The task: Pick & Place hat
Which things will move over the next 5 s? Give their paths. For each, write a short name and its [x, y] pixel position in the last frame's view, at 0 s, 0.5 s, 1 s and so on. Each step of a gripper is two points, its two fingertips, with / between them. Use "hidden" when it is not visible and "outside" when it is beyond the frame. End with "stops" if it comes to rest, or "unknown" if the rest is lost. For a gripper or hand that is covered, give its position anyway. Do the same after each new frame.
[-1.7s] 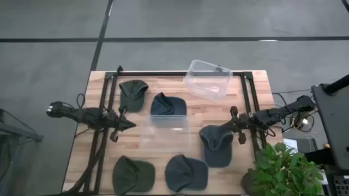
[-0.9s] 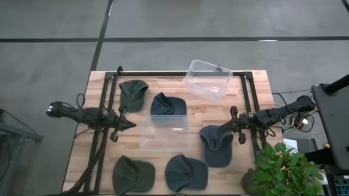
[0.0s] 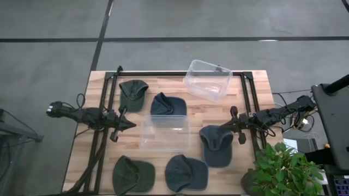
blue baseball cap: [216, 145] [216, 145] [216, 145] [216, 145] [216, 145] [216, 145] [216, 145] [215, 145] [218, 142] [215, 130] [205, 112]
robot's right gripper: [220, 127]/[220, 127] [221, 127]/[221, 127] [219, 131]/[218, 129] [221, 131]/[220, 128] [221, 139]/[225, 136] [228, 154]/[234, 150] [228, 155]/[234, 151] [227, 153]/[232, 149] [230, 147]/[231, 147] [237, 131]/[237, 131] [222, 117]/[222, 117]

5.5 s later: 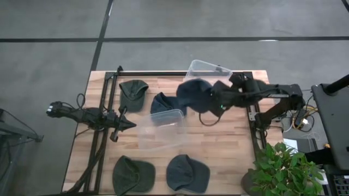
blue baseball cap: [196, 95] [201, 68] [207, 71] [207, 74] [207, 77] stops
robot's right gripper: [217, 93]/[217, 92] [223, 64]/[223, 64] [217, 65]/[217, 64] [214, 71]/[215, 70] [211, 76]/[211, 76] [212, 77]/[212, 76] [213, 74]/[216, 67] [206, 91]/[209, 84] [205, 124]/[207, 117] [206, 146]/[206, 138] [204, 159]/[204, 151]

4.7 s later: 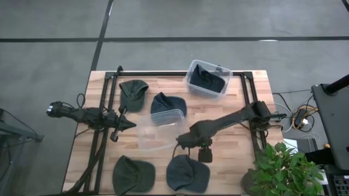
blue baseball cap: [188, 174] [188, 174] [188, 174] [188, 174] [190, 174] [206, 159] [199, 150] [197, 132] [194, 107] [198, 74] [203, 70]
clear plastic bin: [162, 130] [162, 130] [162, 130] [162, 130] [162, 130] [162, 130] [158, 130] [155, 130] stops
robot's right gripper: [206, 152]/[206, 143] [202, 165]/[202, 157] [204, 169]/[205, 161] [203, 168]/[204, 162] [205, 165]/[205, 165] [221, 153]/[221, 153] [218, 144]/[218, 144] [219, 129]/[219, 129] [216, 106]/[216, 106] [222, 70]/[222, 70] [215, 71]/[216, 71]

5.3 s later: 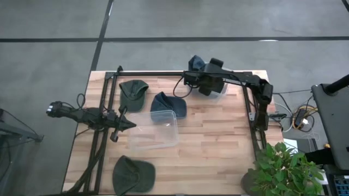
blue baseball cap: [204, 73] [207, 77] [207, 78] [207, 78] [207, 78] [207, 78] [207, 78] [207, 78] [208, 78] [209, 77] [213, 78]
robot's right gripper: [212, 75]/[212, 75] [215, 81]/[215, 80] [215, 82]/[217, 80] [217, 76]/[221, 71] [197, 89]/[200, 85] [184, 100]/[184, 96] [177, 96]/[177, 92] [176, 97]/[176, 90] [174, 98]/[175, 91] [177, 98]/[178, 92] [185, 101]/[186, 95]

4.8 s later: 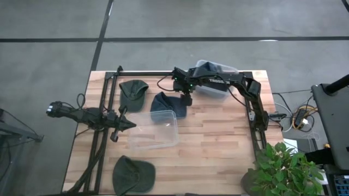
blue baseball cap: [168, 108] [168, 108] [168, 108] [168, 108] [168, 107] [169, 106] [168, 100] [169, 95] [176, 87] [190, 66] [202, 62]
robot's right gripper: [183, 100]/[183, 93] [175, 94]/[175, 87] [172, 92]/[172, 86] [175, 99]/[175, 92] [176, 101]/[176, 95] [176, 99]/[176, 97] [175, 91]/[175, 90] [176, 84]/[176, 84] [183, 77]/[183, 77] [202, 58]/[202, 58] [214, 58]/[214, 58]

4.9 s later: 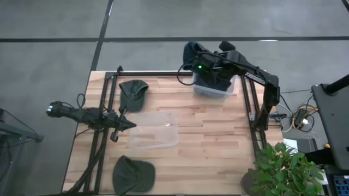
blue baseball cap: [200, 60] [212, 69] [212, 75] stops
robot's left gripper: [136, 126]/[136, 126] [136, 126]/[136, 126] [136, 126]/[136, 126] [136, 126]/[136, 126] [136, 126]/[136, 126] [136, 126]/[136, 126] [136, 126]/[136, 126] [136, 126]/[136, 126] [136, 126]/[136, 126] [134, 123]/[134, 123] [129, 106]/[129, 107]
robot's right gripper: [213, 56]/[214, 56] [220, 66]/[220, 65] [217, 74]/[217, 74] [217, 75]/[218, 73] [214, 69]/[219, 62] [207, 67]/[213, 60] [176, 78]/[180, 71] [176, 87]/[179, 81] [170, 106]/[170, 105] [170, 120]/[170, 120] [171, 121]/[171, 121]

